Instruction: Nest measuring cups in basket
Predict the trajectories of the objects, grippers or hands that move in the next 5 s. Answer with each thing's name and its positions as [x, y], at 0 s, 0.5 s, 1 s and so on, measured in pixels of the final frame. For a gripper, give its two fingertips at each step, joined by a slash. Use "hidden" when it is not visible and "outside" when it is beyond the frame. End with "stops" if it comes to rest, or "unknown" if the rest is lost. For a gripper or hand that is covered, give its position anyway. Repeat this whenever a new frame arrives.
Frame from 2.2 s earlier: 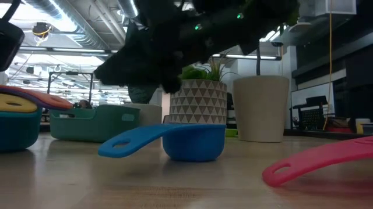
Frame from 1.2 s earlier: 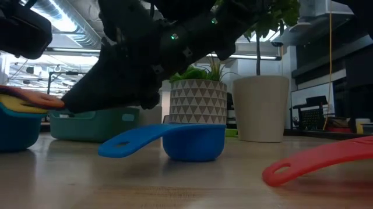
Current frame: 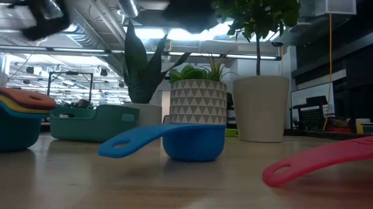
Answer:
blue measuring cup: [174, 141] [174, 141] [174, 141] [173, 141] [170, 141] [162, 140] [148, 125] [124, 91] [77, 63] [30, 35] [15, 45]
robot's left gripper: outside outside outside [212, 77]/[210, 74] [192, 127]/[190, 129] [188, 131]/[187, 132] [177, 133]/[177, 133] [153, 57]/[153, 57] [68, 31]/[68, 31] [17, 37]/[18, 36] [3, 54]/[4, 54]
robot's right gripper: [179, 14]/[173, 24] outside [301, 8]/[292, 18] [298, 10]/[289, 20] [297, 9]/[288, 19] [297, 8]/[288, 18] [295, 8]/[287, 18] outside/[265, 7] outside outside [213, 14]/[207, 18]

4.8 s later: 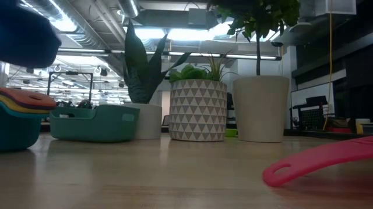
blue measuring cup: [17, 37] [12, 57] [9, 70] [5, 81] [1, 96] stops
robot's left gripper: [5, 44]/[6, 44] outside outside outside outside outside outside outside outside outside outside
robot's right gripper: [220, 8]/[214, 12] [211, 11]/[205, 15] [210, 9]/[204, 12] [210, 8]/[204, 12] [210, 8]/[204, 12] outside [145, 43]/[145, 45] [112, 86]/[114, 86] [90, 100]/[94, 99] [98, 111]/[102, 111] [103, 116]/[107, 116]

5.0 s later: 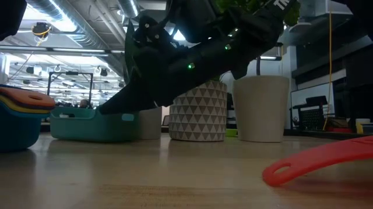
blue measuring cup: [1, 96] [1, 96] [3, 96] [4, 95] [6, 95] [10, 95] [13, 95] stops
robot's left gripper: outside outside outside outside outside outside outside [113, 22]/[113, 22] [109, 24]/[109, 24] [104, 51]/[104, 51] [108, 48]/[108, 48]
robot's right gripper: [103, 116]/[107, 116] [100, 137]/[104, 135] [94, 134]/[98, 133] [74, 116]/[78, 115] [62, 112]/[65, 110] [62, 112]/[65, 110] [91, 92]/[92, 92] [219, 53]/[213, 61] outside/[367, 54] outside outside

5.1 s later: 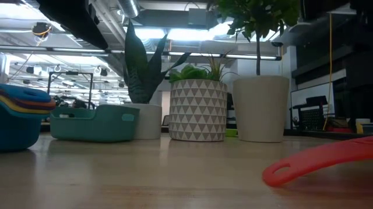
red measuring cup: [329, 158] [329, 158] [341, 147] [333, 134] [283, 112] [205, 84] [219, 100] [217, 115] [177, 144] [132, 145] [129, 145]
robot's left gripper: [108, 47]/[108, 47] [109, 46]/[109, 46] [109, 46]/[109, 46] [109, 46]/[109, 46] [109, 46]/[109, 46] [109, 46]/[109, 46] [109, 46]/[109, 46] [110, 46]/[109, 46] [110, 46]/[110, 46] [114, 42]/[114, 41] [146, 8]/outside
robot's right gripper: outside outside outside outside [235, 125]/[234, 125] [174, 91]/[173, 91] [183, 103]/[180, 102] [185, 112]/[181, 110] [187, 113]/[173, 103] [179, 101]/[165, 91] [206, 43]/[196, 37]

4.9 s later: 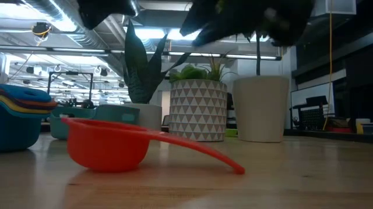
red measuring cup: [129, 145] [129, 145] [129, 145] [141, 147] [198, 154] [255, 161] [300, 167] stops
robot's left gripper: [138, 12]/outside outside [156, 51]/[160, 35] [119, 84]/[126, 75] [112, 116]/[119, 109] [97, 153]/[103, 150] [107, 152]/[115, 148] [111, 151]/[116, 147] stops
robot's right gripper: [194, 54]/[184, 46] [264, 40]/[254, 37] [319, 77]/[309, 75] [321, 105]/[312, 101] [316, 102]/[308, 98] [313, 98]/[305, 95] [342, 84]/[326, 87] outside/[363, 45] outside/[346, 152] outside outside

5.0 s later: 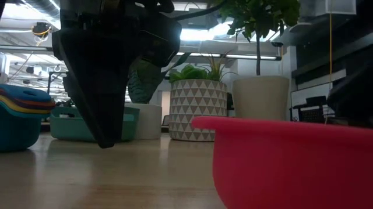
red measuring cup: [300, 167] [288, 167] [286, 166] [288, 166] [274, 164] [161, 157] [89, 152] [78, 149] [76, 149] [79, 146] [101, 121]
robot's left gripper: [110, 150]/[116, 146] [118, 131]/[122, 124] [141, 86]/[147, 73] [137, 85]/[143, 72] [137, 85]/[142, 71] [137, 82]/[142, 68] [111, 54]/[113, 42] [99, 71]/[96, 56] [129, 105]/[119, 99] [115, 166]/[102, 172] [130, 158]/[129, 158]
robot's right gripper: outside outside [292, 103]/[264, 126] outside outside outside [154, 139]/[142, 150] [269, 38]/[224, 75] outside/[313, 64] outside/[319, 77] [351, 66]/[299, 89]

